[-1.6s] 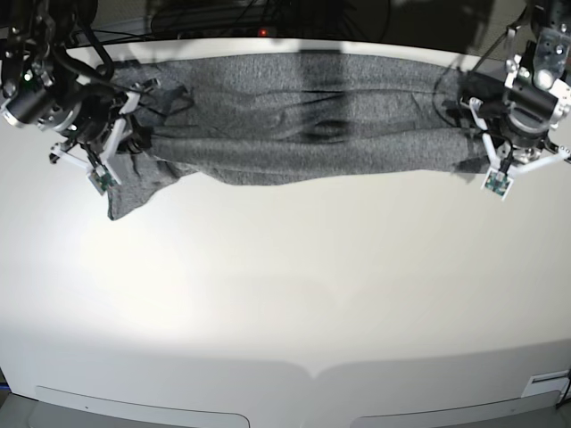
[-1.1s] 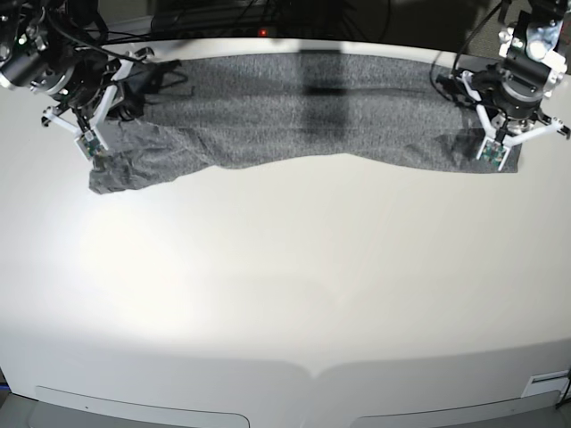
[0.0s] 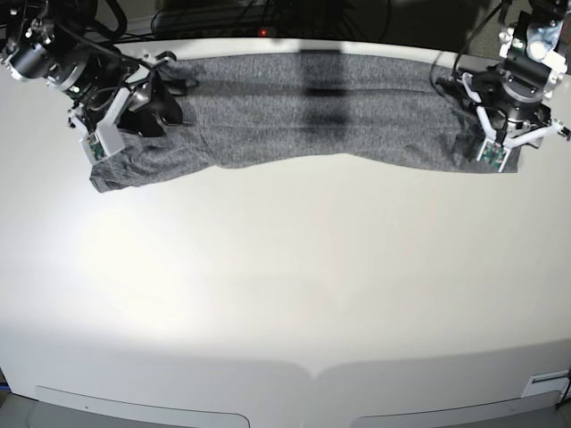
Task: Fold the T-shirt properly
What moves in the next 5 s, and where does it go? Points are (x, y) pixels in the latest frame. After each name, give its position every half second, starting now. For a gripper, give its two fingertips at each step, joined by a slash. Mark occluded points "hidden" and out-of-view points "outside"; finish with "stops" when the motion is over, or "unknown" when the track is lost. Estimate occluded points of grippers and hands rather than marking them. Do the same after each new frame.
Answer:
gray T-shirt: (300, 114) (303, 118) (307, 122) (307, 131) (302, 149) (298, 167) (296, 176) (296, 172) stops
left gripper: (159, 135)/(179, 122) (176, 140)/(195, 128) (193, 145)/(212, 134) (200, 155)/(218, 145) (193, 172)/(210, 164) (186, 189)/(201, 182) (179, 202)/(195, 196) (174, 208)/(191, 202) (172, 210)/(190, 205) (180, 206)/(198, 199) (188, 200)/(207, 192)
right gripper: (487, 128)/(512, 132) (483, 134)/(505, 137) (478, 139)/(497, 142) (475, 150)/(492, 152) (473, 169)/(490, 171) (471, 188)/(488, 189) (469, 199)/(486, 201) (467, 200)/(484, 202) (467, 212)/(486, 215) (497, 212)/(509, 206) (523, 207)/(526, 193)

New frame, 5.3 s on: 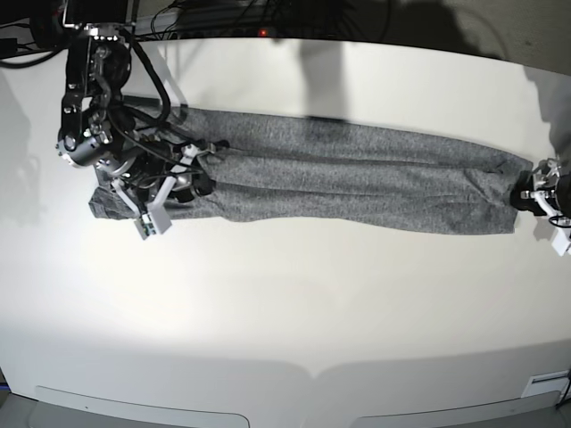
gray T-shirt: (296, 170) (294, 170) (294, 169) (289, 170) (275, 169) (255, 168) stops
left gripper: (190, 200)/(210, 191) (189, 197)/(209, 188) (187, 198)/(207, 189) (186, 203)/(206, 195) (186, 218)/(206, 211) (185, 224)/(204, 217) (185, 224)/(205, 217) (185, 230)/(205, 222) (123, 209)/(135, 203) (107, 191)/(116, 185) (107, 175)/(114, 168)
right gripper: (512, 203)/(514, 192) (487, 197)/(489, 191) (489, 191)/(491, 185) (476, 197)/(477, 190) (428, 189)/(429, 182) (333, 188)/(334, 181) (310, 189)/(311, 183) (292, 202)/(293, 194) (285, 254)/(288, 246) (305, 259)/(314, 251) (331, 249)/(347, 243)

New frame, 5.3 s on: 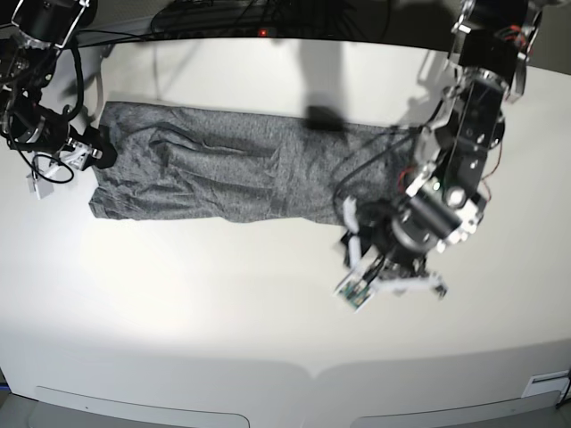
gray T-shirt: (252, 167) (258, 168) (273, 169) (299, 171) (317, 173) (331, 175) (344, 175) (356, 175) (363, 175) (371, 175) (375, 174)
left gripper: (107, 166)/(113, 158) (127, 170)/(133, 162) (171, 172)/(176, 165) (244, 210)/(248, 202) (337, 233)/(342, 224) (386, 229)/(392, 221) (412, 216)/(417, 207) (428, 201)/(434, 192) (449, 214)/(454, 204) (465, 201)/(470, 190) (457, 201)/(462, 191)
right gripper: (346, 243)/(367, 237) (399, 194)/(421, 198) (411, 185)/(434, 190) (428, 185)/(452, 190) (433, 164)/(458, 168) (436, 158)/(461, 163) (433, 156)/(458, 160) (426, 152)/(452, 156) (430, 155)/(456, 160) (442, 162)/(467, 167) (464, 163)/(489, 167)

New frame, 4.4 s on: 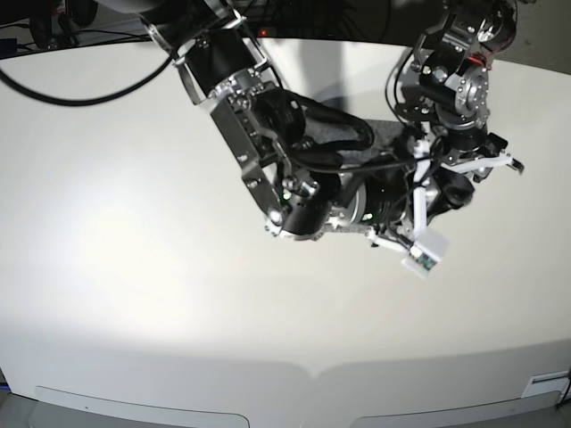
gray T-shirt: (370, 175) (374, 174) (379, 173) (383, 173) (387, 171) (388, 170) (387, 171) (393, 167) (403, 161) (413, 154) (407, 152)
left gripper: (467, 201)/(472, 190) (459, 201)/(464, 191) (451, 202)/(456, 191) (451, 197)/(456, 186) (477, 176)/(483, 165) (469, 195)/(477, 180) (411, 241)/(424, 225) (375, 235)/(390, 219) (355, 194)/(369, 180) (335, 154)/(349, 141) (344, 168)/(358, 153)
right gripper: (437, 162)/(463, 167) (459, 163)/(485, 167) (481, 164)/(506, 167) (499, 164)/(524, 168) (499, 164)/(524, 168) (492, 162)/(517, 165) (450, 150)/(477, 153) (432, 150)/(459, 153) (431, 157)/(457, 161) stops

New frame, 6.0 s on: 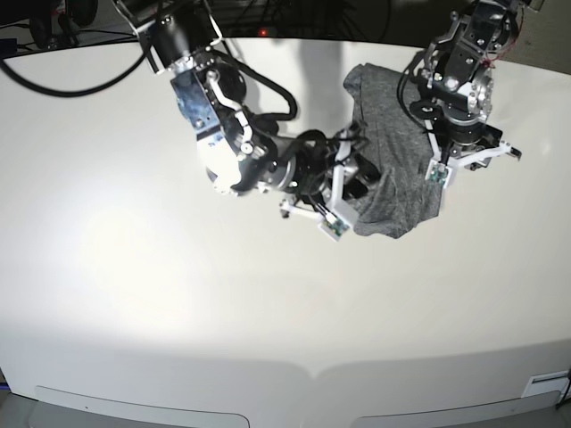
left gripper: (362, 194)/(377, 177) (305, 224)/(320, 211) (247, 254)/(263, 244) (211, 265)/(228, 258) (190, 264)/(207, 258) (169, 263)/(187, 259) (165, 263)/(183, 258) (167, 263)/(185, 258) (166, 264)/(184, 259) (156, 242)/(174, 236) (145, 216)/(164, 208)
right gripper: (435, 153)/(460, 158) (411, 163)/(433, 172) (386, 172)/(406, 186) (382, 180)/(402, 194) (392, 188)/(412, 198) (401, 196)/(423, 202) (370, 188)/(388, 195) (377, 180)/(396, 185) (390, 185)/(408, 188) (428, 177)/(447, 181) (474, 168)/(494, 172)

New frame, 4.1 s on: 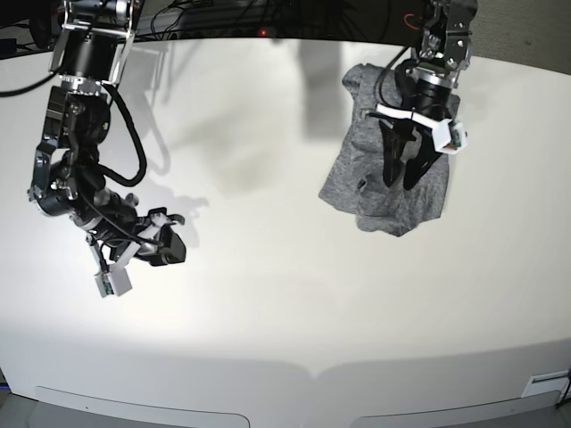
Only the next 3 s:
left gripper: (165, 264)/(183, 259) (154, 238)/(173, 232) (143, 213)/(163, 205) outside outside outside outside
right gripper: (388, 185)/(407, 188) (434, 176)/(454, 179) (480, 167)/(500, 171) outside outside outside outside

